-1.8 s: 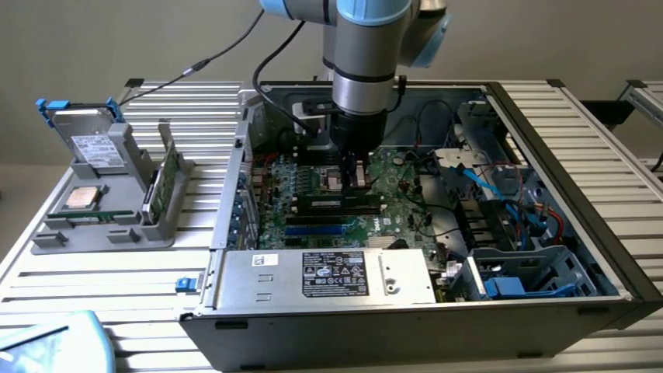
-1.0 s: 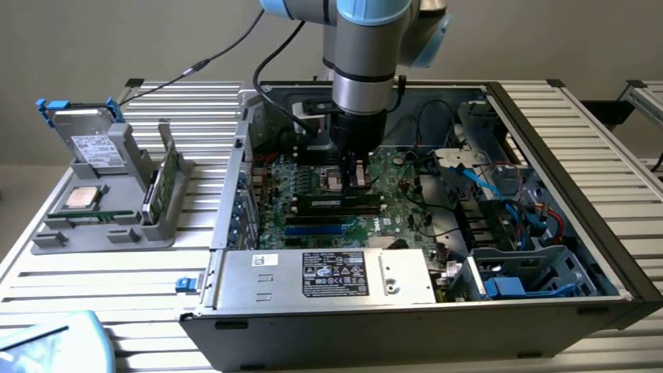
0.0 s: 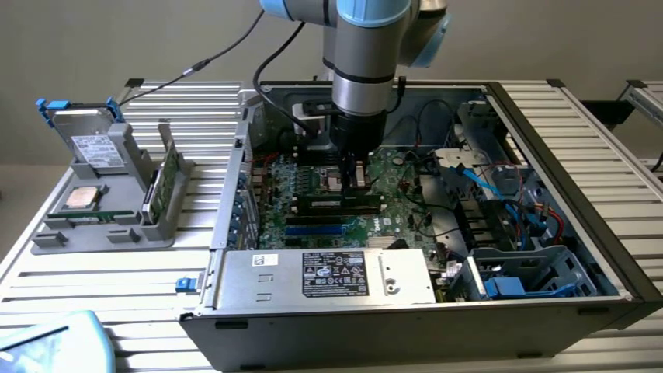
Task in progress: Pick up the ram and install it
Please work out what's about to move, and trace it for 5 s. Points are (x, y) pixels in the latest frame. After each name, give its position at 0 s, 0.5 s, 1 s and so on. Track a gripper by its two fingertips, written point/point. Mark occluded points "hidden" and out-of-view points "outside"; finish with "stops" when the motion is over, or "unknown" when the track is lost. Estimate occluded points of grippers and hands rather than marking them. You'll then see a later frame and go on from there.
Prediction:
gripper: (347, 202)/(347, 204) (347, 203)/(347, 204) (347, 203)/(347, 204) (346, 203)/(347, 205) (346, 204)/(347, 205) (346, 204)/(347, 206) (346, 204)/(347, 206) (345, 199)/(348, 210) (345, 196)/(348, 211) (343, 193)/(347, 208) (342, 190)/(346, 205)

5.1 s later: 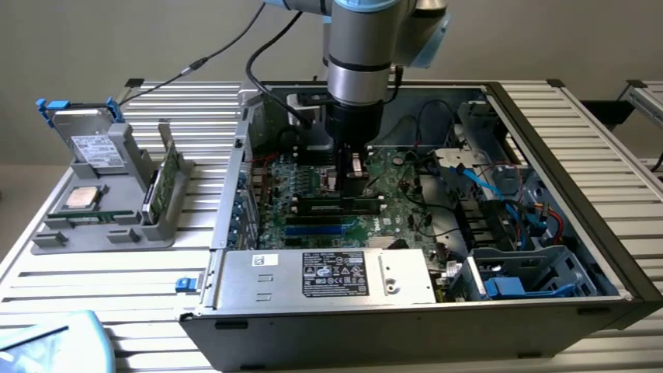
gripper: (342, 189)/(345, 204) (342, 191)/(345, 203) (343, 196)/(343, 198) (343, 197)/(343, 197) (343, 197)/(343, 197) (343, 197)/(343, 197) (347, 197)/(347, 197) (353, 197)/(353, 197) (361, 197)/(361, 197) stops

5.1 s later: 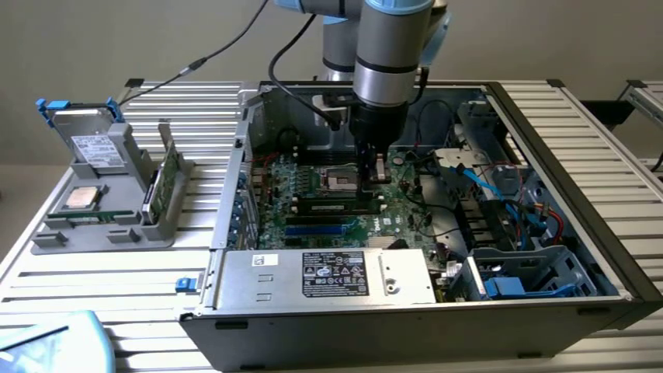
gripper: (363, 198)/(363, 198) (363, 198)/(363, 199) (363, 199)/(363, 199) (363, 200)/(363, 200) (363, 200)/(363, 200) (363, 197)/(363, 197) (359, 197)/(359, 197) (351, 197)/(351, 197) (344, 197)/(344, 197) (338, 197)/(338, 197) (337, 197)/(337, 198)

